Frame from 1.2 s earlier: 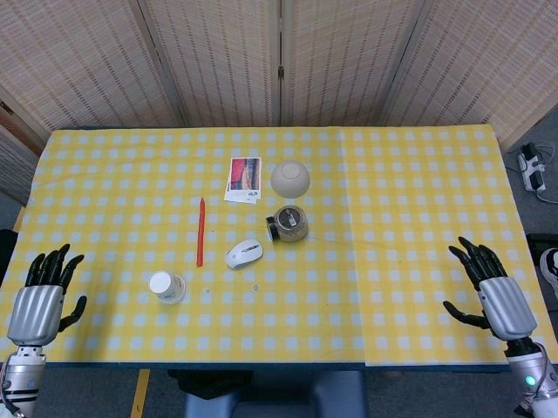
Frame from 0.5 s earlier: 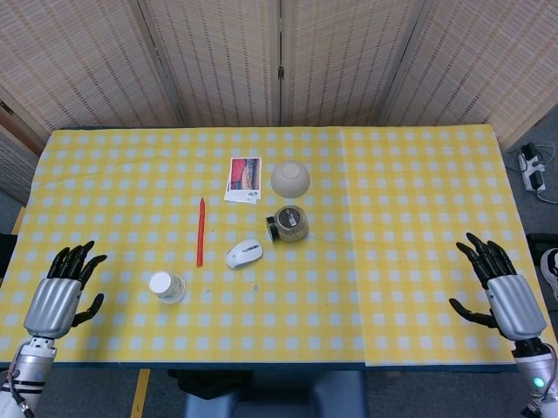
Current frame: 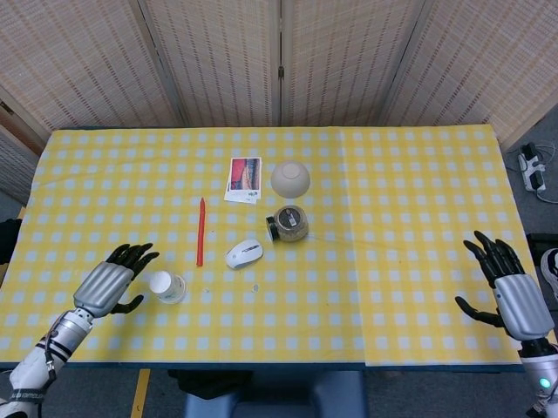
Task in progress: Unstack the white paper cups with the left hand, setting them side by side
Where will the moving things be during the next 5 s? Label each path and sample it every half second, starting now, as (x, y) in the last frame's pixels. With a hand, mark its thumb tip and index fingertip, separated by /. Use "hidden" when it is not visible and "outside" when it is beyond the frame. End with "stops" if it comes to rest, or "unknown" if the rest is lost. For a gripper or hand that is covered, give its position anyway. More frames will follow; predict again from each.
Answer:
white paper cup: (167, 286) (167, 286) (167, 286) (167, 286) (168, 286) (161, 282) (149, 271) (132, 262) (129, 280) (133, 284) (138, 284)
left robot hand: (141, 296)/(159, 253) (158, 303)/(179, 263) (158, 298)/(175, 264) (160, 296)/(175, 269) (160, 294)/(172, 272) (154, 290)/(166, 269) (141, 280)/(152, 258) (124, 273)/(134, 249) (122, 289)/(132, 266) (128, 293)/(138, 270) (134, 293)/(144, 271)
right robot hand: (456, 298)/(464, 241) (461, 292)/(470, 235) (463, 290)/(473, 234) (463, 293)/(473, 236) (464, 293)/(475, 237) stops

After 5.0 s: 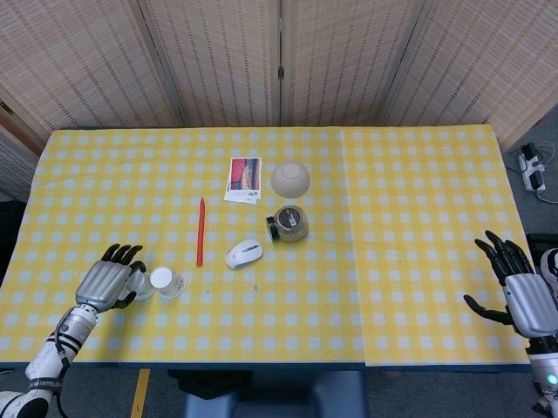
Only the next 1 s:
left robot hand: (134, 293)/(144, 271) (137, 293)/(149, 261) (110, 277)/(115, 236)

